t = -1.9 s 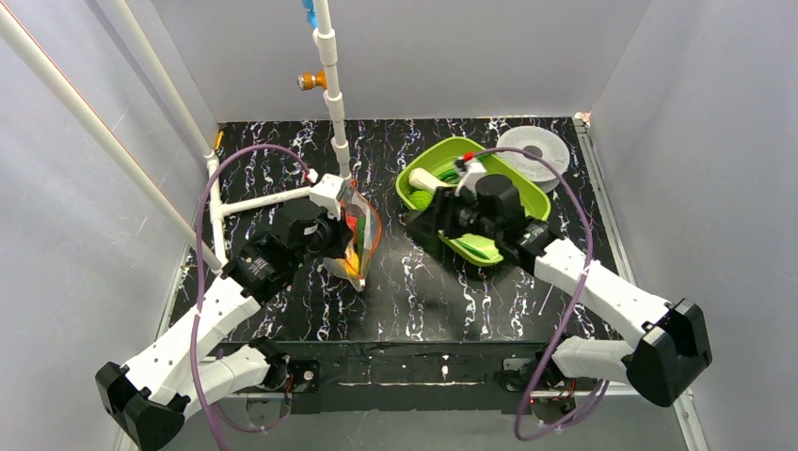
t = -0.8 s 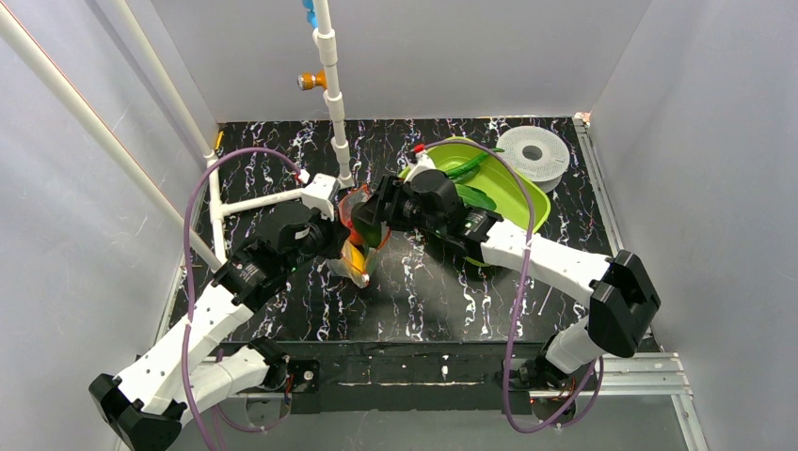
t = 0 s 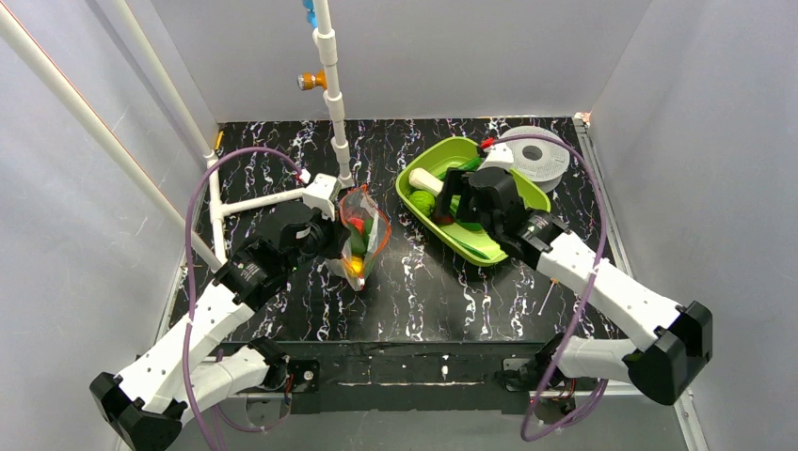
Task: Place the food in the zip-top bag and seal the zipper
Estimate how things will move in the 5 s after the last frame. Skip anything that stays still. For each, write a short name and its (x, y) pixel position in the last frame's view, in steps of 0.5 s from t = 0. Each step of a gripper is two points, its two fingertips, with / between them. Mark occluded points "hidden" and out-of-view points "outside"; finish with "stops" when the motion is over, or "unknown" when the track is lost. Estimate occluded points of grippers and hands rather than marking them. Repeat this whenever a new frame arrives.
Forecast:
dark red round fruit: (443, 216) (443, 216) (439, 213) (444, 206) (459, 202) (483, 217) (441, 216) (365, 230) (362, 246) stops
robot's right gripper: (439, 195)/(474, 199) (444, 206)/(467, 215) (432, 208)/(450, 217) (443, 208)/(448, 210) (461, 207)/(467, 209) (480, 219)/(487, 221) (421, 225)/(427, 225) (369, 234)/(374, 232) (359, 230)/(383, 225) (396, 216)/(429, 210) (441, 208)/(476, 216)

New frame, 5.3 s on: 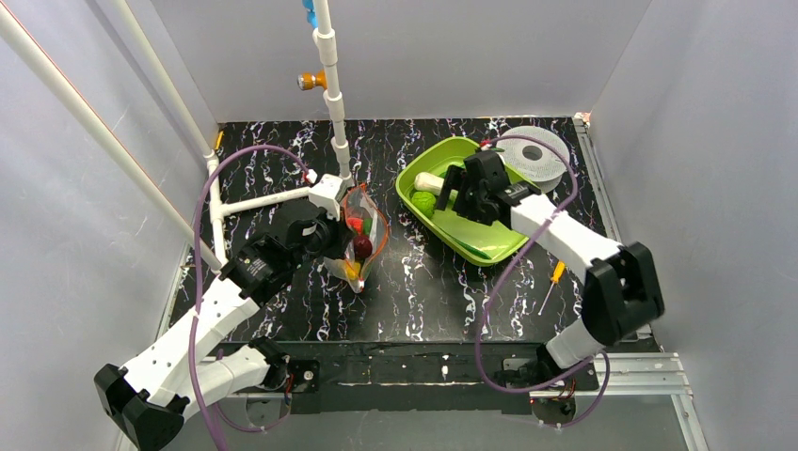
dark red round fruit: (363, 247) (363, 247) (363, 247) (363, 247) (363, 247) (363, 247) (363, 248) (363, 251) (359, 261) (353, 273) (354, 275)
light green round vegetable: (423, 202) (423, 202) (426, 203) (470, 219) (475, 224) (426, 220) (378, 217) (362, 224) (360, 236) (357, 255) (363, 258)
yellow toy food: (353, 268) (353, 268) (353, 268) (353, 268) (353, 268) (353, 268) (353, 268) (354, 268) (352, 272) (344, 277) (337, 279)
robot's left gripper: (354, 231)/(354, 231) (354, 231)/(354, 231) (355, 231)/(355, 231) (355, 232)/(355, 232) (355, 232)/(355, 232) (355, 232)/(355, 232) (355, 232)/(355, 232) (354, 232)/(354, 232) (344, 243)/(344, 243) (345, 248)/(345, 248) (342, 226)/(342, 226)
robot's right gripper: (436, 204)/(467, 216) (415, 191)/(444, 204) (421, 200)/(431, 205) (467, 212)/(482, 219) (482, 208)/(498, 215) (420, 216)/(434, 220) (371, 207)/(382, 206) (357, 222)/(370, 221) (339, 234)/(364, 230) (352, 233)/(380, 224) (423, 173)/(453, 178)

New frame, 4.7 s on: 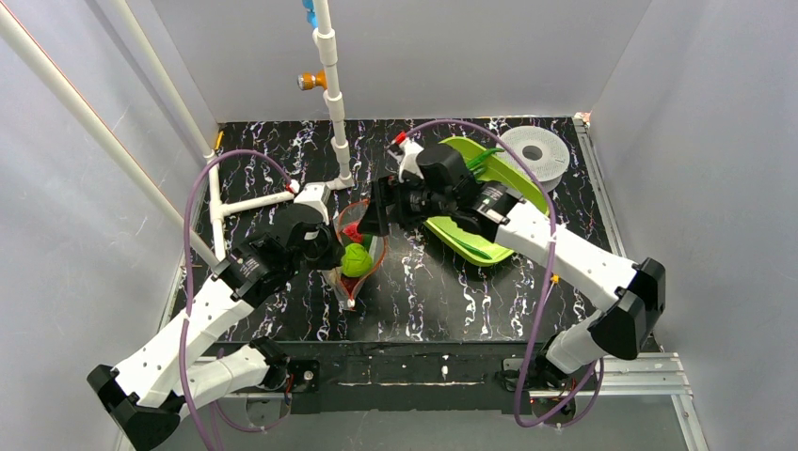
clear zip-top bag with red zipper: (357, 254) (354, 255) (353, 260) (353, 262) (352, 259) (359, 259) (368, 264) stops
dark green avocado: hidden (352, 257) (351, 261) (351, 263) (350, 260) (357, 259) (367, 265) stops
dark red round fruit: (352, 277) (355, 273) (354, 278) (353, 280) (352, 277) (359, 276) (370, 279) hidden hidden hidden hidden
light green round vegetable: (355, 260) (367, 256) (368, 260) (369, 262) (369, 259) (376, 260) (385, 268) stops
long dark green cucumber: (464, 242) (464, 242) (458, 212) (460, 193) stops
bok choy with white stem: (459, 194) (459, 194) (464, 215) (471, 225) stops
bright red toy food: (353, 234) (355, 240) (354, 245) (356, 247) (355, 244) (365, 241) (382, 245) stops
robot's left gripper: (344, 248)/(344, 248) (343, 227)/(343, 227) (344, 243)/(344, 243) (345, 242)/(345, 242) (343, 242)/(343, 242) (345, 220)/(345, 220) (360, 259)/(360, 259) (367, 250)/(367, 250) stops
robot's right gripper: (358, 226)/(386, 218) (433, 170)/(463, 177) (443, 168)/(470, 176) (455, 215)/(482, 222) (461, 182)/(490, 186) (456, 187)/(484, 192) (428, 212)/(453, 216) (407, 265)/(429, 260) (410, 270)/(417, 269) (401, 242)/(429, 238) (468, 173)/(500, 178)

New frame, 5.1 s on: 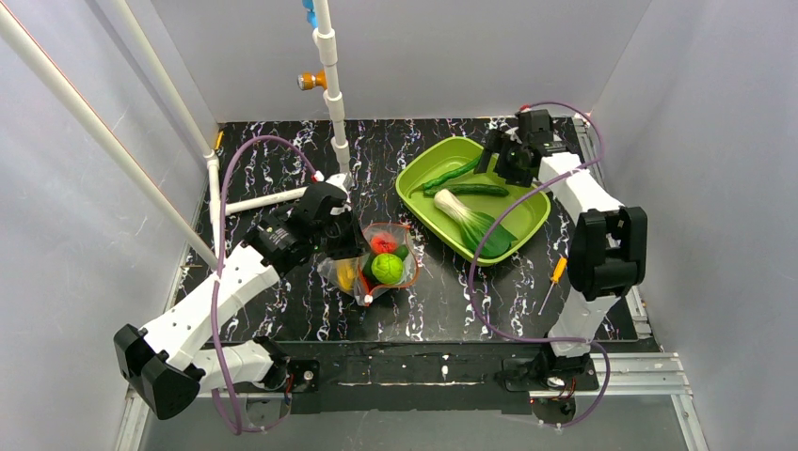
long dark green cucumber: (465, 189) (465, 189) (465, 189) (465, 178) (477, 167) (465, 202) (419, 228) (413, 228) (395, 251) (391, 262) (389, 264)
robot's left gripper: (370, 247)/(370, 247) (371, 247)/(371, 247) (373, 249)/(373, 249) (373, 248)/(373, 248) (374, 247)/(374, 247) (377, 244)/(377, 244) (382, 242)/(382, 242) (387, 243)/(387, 243) stops
robot's right gripper: (476, 169)/(505, 180) (488, 175)/(498, 200) (497, 176)/(499, 197) (503, 181)/(503, 183) (514, 132)/(515, 134) (485, 169)/(487, 167) (436, 195)/(436, 193) (431, 200)/(432, 200) (409, 223)/(411, 223) (398, 257)/(404, 251) (410, 255)/(430, 252)

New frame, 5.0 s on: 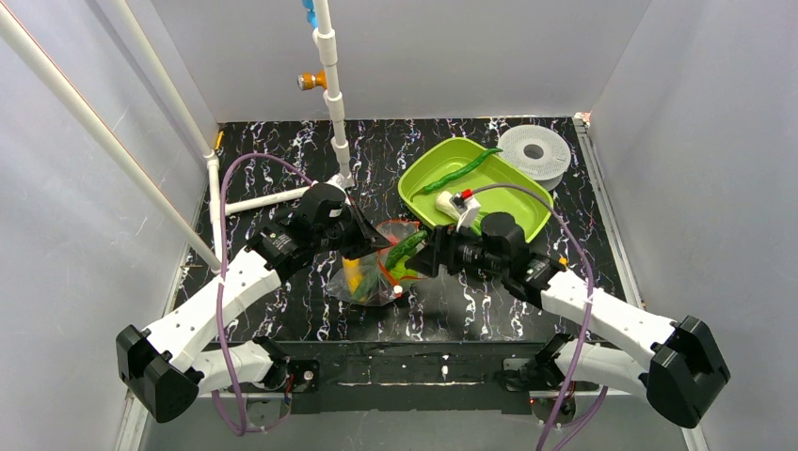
long dark green cucumber: (389, 264) (388, 264) (388, 265) (387, 267) (384, 266) (375, 275) (370, 279) (370, 276) (370, 280) (369, 282) (374, 272)
robot's right gripper: (406, 261)/(425, 256) (415, 238)/(431, 245) (411, 227)/(425, 234) (409, 233)/(415, 235) (414, 238)/(416, 238) (419, 238)/(420, 238) (400, 264)/(402, 262) (391, 270)/(403, 263) (431, 263)/(458, 261) (415, 263)/(428, 263) (397, 238)/(397, 238)

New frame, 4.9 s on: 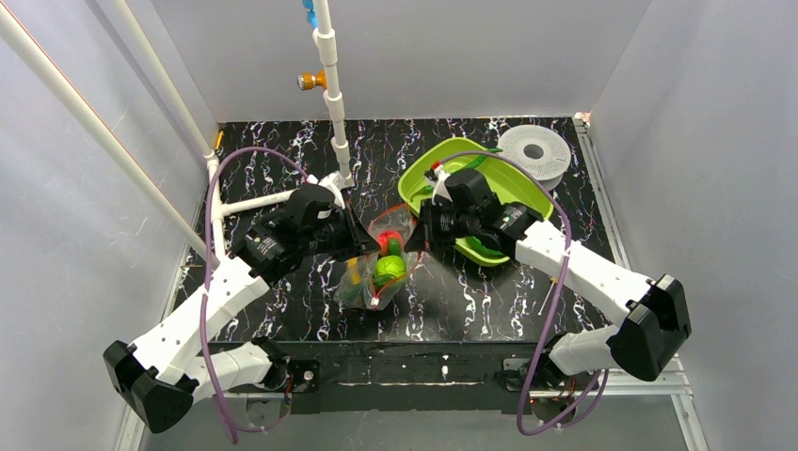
clear zip-top bag with red zipper: (378, 262) (385, 253) (385, 256) (383, 253) (383, 255) (375, 259) (365, 264) (359, 267) (368, 269) (374, 281) (378, 282)
dark green avocado: hidden hidden hidden hidden hidden hidden hidden (347, 274) (355, 275) (360, 282) (365, 284)
dark red round fruit: hidden hidden hidden hidden hidden (388, 297) (384, 295) (384, 291) (400, 285) (405, 292) (410, 292)
long dark green cucumber: (372, 274) (382, 265) (386, 265) (390, 261) (394, 263) (379, 279) (370, 286) (368, 285) (383, 283) (388, 291) (394, 293)
yellow toy food: (354, 274) (370, 277) hidden hidden hidden hidden hidden (360, 295) (376, 297) (379, 301) (383, 304)
bright red toy food: (389, 243) (379, 229) hidden hidden hidden (355, 234) (346, 242) (337, 252) (342, 256) (344, 259) (347, 262)
robot's left gripper: (381, 247)/(381, 247) (371, 250)/(378, 249) (380, 253)/(400, 252) (384, 245)/(390, 245) (375, 242)/(375, 242) (363, 241)/(363, 241) (350, 239)/(350, 239) (349, 239)/(349, 239) (334, 247)/(354, 234) (382, 224)/(396, 253) (398, 247)/(400, 252)
robot's right gripper: (405, 247)/(405, 247) (376, 230)/(376, 230) (372, 235)/(372, 235) (374, 229)/(374, 229) (376, 226)/(388, 225) (400, 234)/(428, 223) (378, 298)/(394, 267) (375, 268)/(376, 267) (389, 251)/(390, 249) (396, 263)/(396, 262) (400, 264)/(401, 263)

